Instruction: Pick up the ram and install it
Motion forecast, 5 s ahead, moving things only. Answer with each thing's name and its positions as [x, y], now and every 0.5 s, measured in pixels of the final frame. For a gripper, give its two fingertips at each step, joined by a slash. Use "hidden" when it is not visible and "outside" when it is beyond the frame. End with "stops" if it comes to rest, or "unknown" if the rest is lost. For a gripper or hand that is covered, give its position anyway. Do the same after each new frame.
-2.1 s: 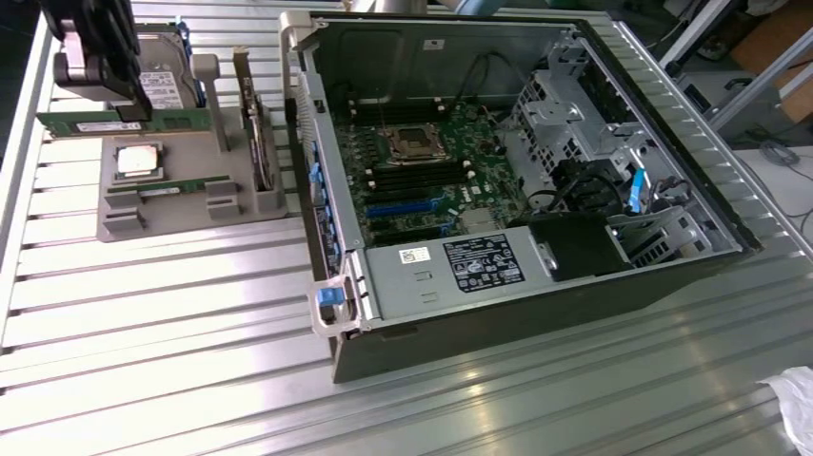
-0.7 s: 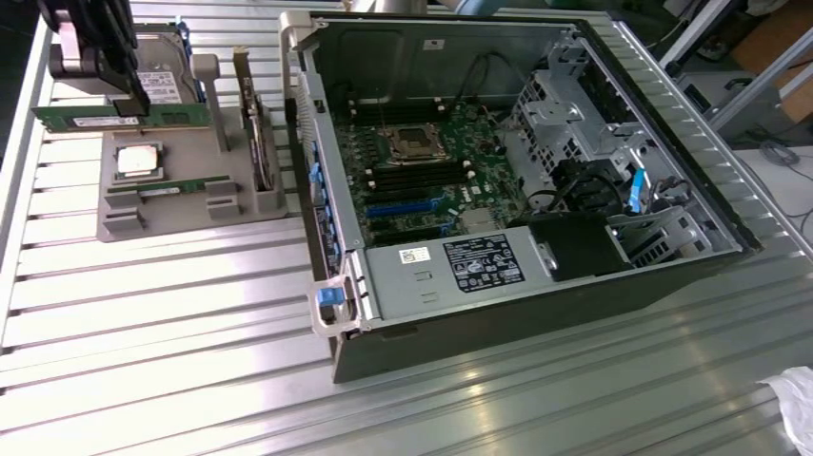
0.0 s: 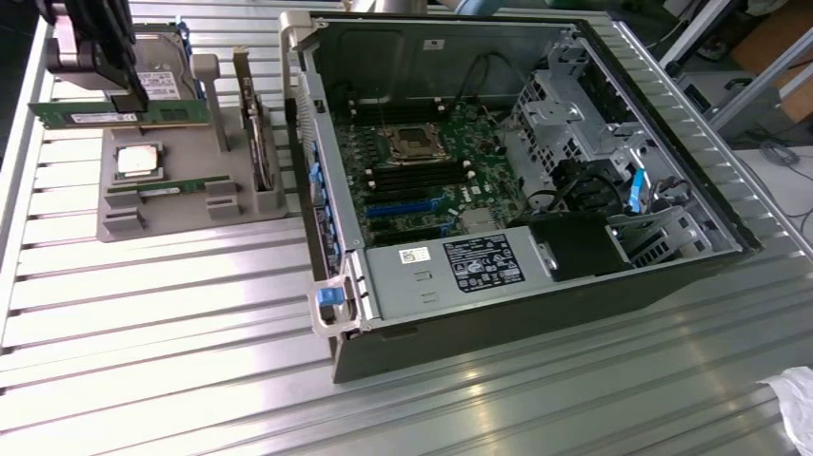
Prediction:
green RAM stick: [121, 114] [119, 111] [117, 108] [116, 106] [114, 104] [113, 103] [111, 98] [109, 94] stops
black robot gripper: [131, 111]/[131, 105] [129, 108]/[129, 102] [128, 105]/[128, 99] [127, 103]/[127, 97] [126, 101]/[126, 95] [124, 100]/[124, 94] [123, 96]/[123, 89] [121, 92]/[121, 86] stops

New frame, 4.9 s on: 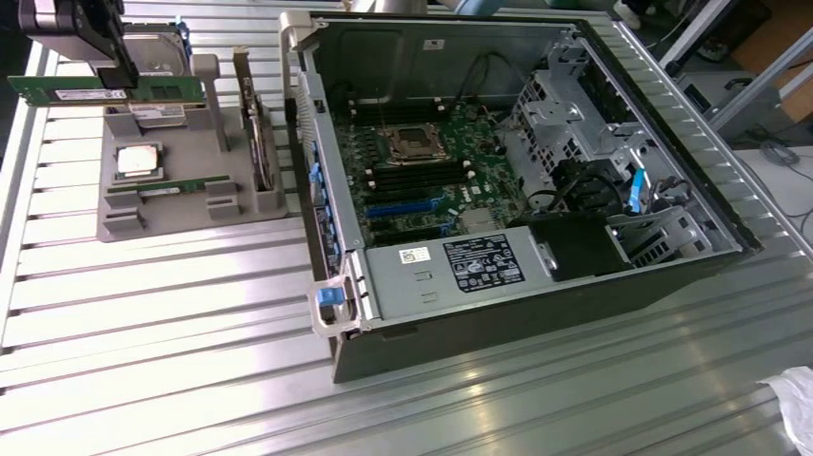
green RAM stick: [107, 90] [117, 90] [125, 90] [133, 90] [143, 90] [153, 89] [161, 89] [168, 89] [174, 89] [181, 89] [188, 89]
black robot gripper: [119, 87]/[119, 81] [128, 87]/[128, 81] [137, 87]/[137, 81] [146, 87]/[146, 81] [156, 87]/[156, 81] [165, 87]/[165, 81] [174, 86]/[174, 80] [180, 86]/[180, 80] [187, 86]/[187, 80] [194, 86]/[194, 80] [201, 86]/[201, 80]

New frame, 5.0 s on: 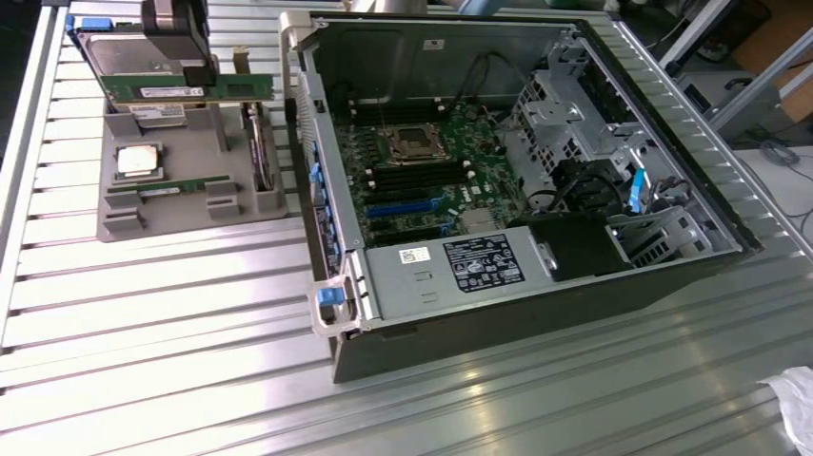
green RAM stick: [188, 89] [198, 87] [205, 87] [211, 87] [216, 87] [222, 87] [229, 87] [234, 87] [239, 87] [245, 87] [252, 86]
black robot gripper: [201, 86]/[201, 80] [211, 85]/[211, 79] [218, 85]/[218, 79] [224, 85]/[224, 79] [229, 85]/[229, 79] [235, 85]/[235, 79] [241, 85]/[241, 79] [246, 85]/[246, 79] [252, 85]/[252, 79] [258, 84]/[258, 78] [265, 84]/[265, 77]

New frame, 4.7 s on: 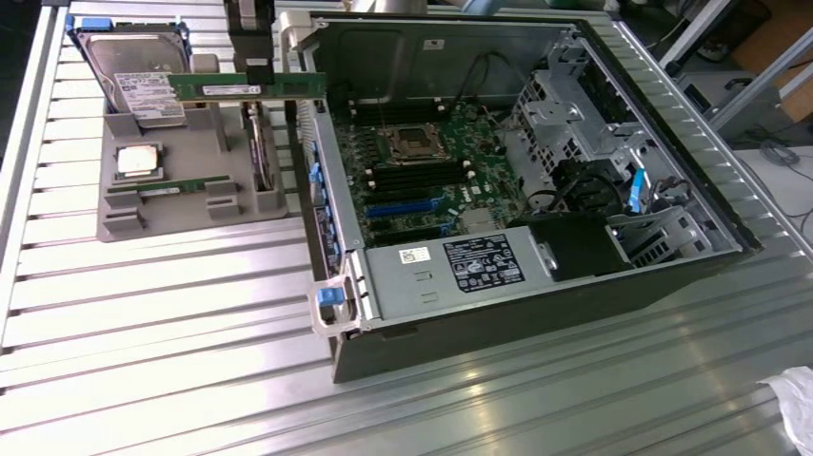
green RAM stick: [248, 86] [256, 86] [264, 86] [274, 85] [283, 85] [295, 85] [306, 85] [312, 85] [319, 85] [326, 85] [332, 84]
black robot gripper: [260, 84]/[260, 77] [268, 84]/[268, 77] [277, 83]/[277, 77] [286, 83]/[286, 77] [296, 83]/[296, 76] [307, 82]/[307, 76] [319, 82]/[319, 76] [325, 82]/[325, 76] [332, 82]/[332, 76] [339, 82]/[339, 76] [345, 82]/[345, 76]

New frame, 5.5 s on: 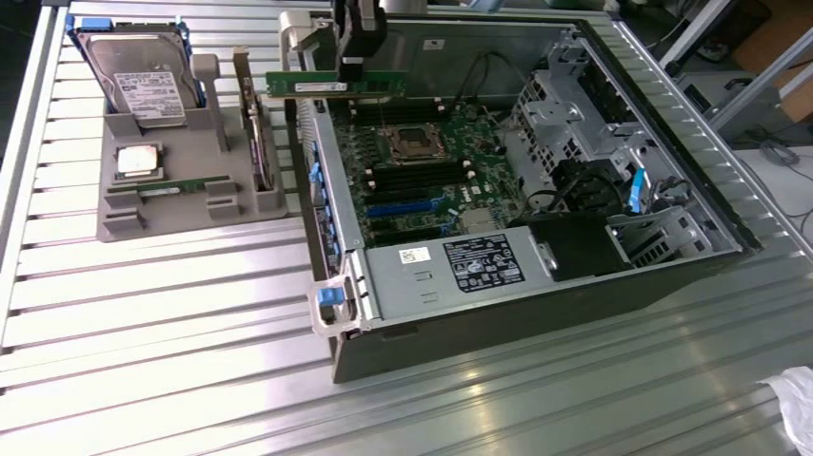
green RAM stick: [337, 84] [342, 84] [348, 84] [354, 84] [361, 84] [366, 83] [371, 83] [378, 82] [384, 82] [391, 82] [399, 82]
black robot gripper: [351, 81]/[351, 75] [356, 81]/[356, 75] [362, 81]/[362, 75] [368, 81]/[368, 75] [374, 81]/[374, 75] [379, 81]/[379, 75] [384, 81]/[384, 75] [391, 81]/[391, 74] [399, 80]/[398, 74] [406, 80]/[405, 73] [414, 80]/[413, 73]

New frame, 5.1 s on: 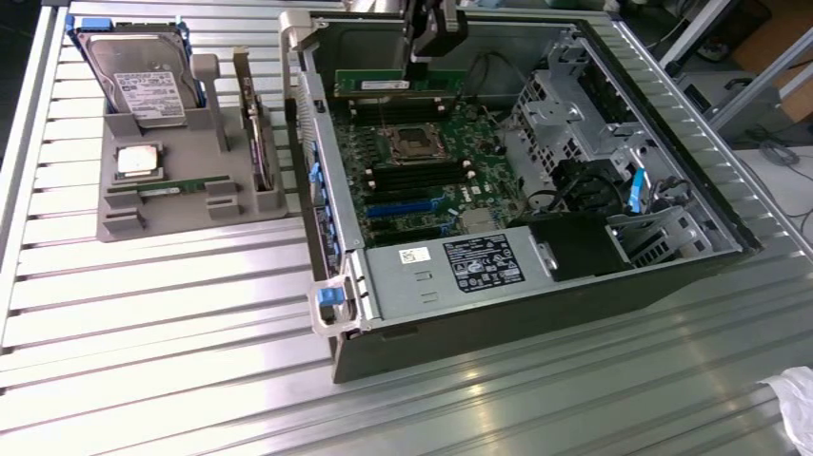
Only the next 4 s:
green RAM stick: [400, 82] [408, 82] [415, 82] [420, 82] [427, 82] [433, 81] [440, 81] [447, 81] [455, 81]
black robot gripper: [415, 80]/[414, 73] [424, 80]/[422, 73] [430, 80]/[429, 73] [436, 80]/[434, 73] [443, 79]/[441, 73] [448, 79]/[447, 72] [455, 79]/[454, 72] [461, 79]/[460, 72] [469, 79]/[467, 72]

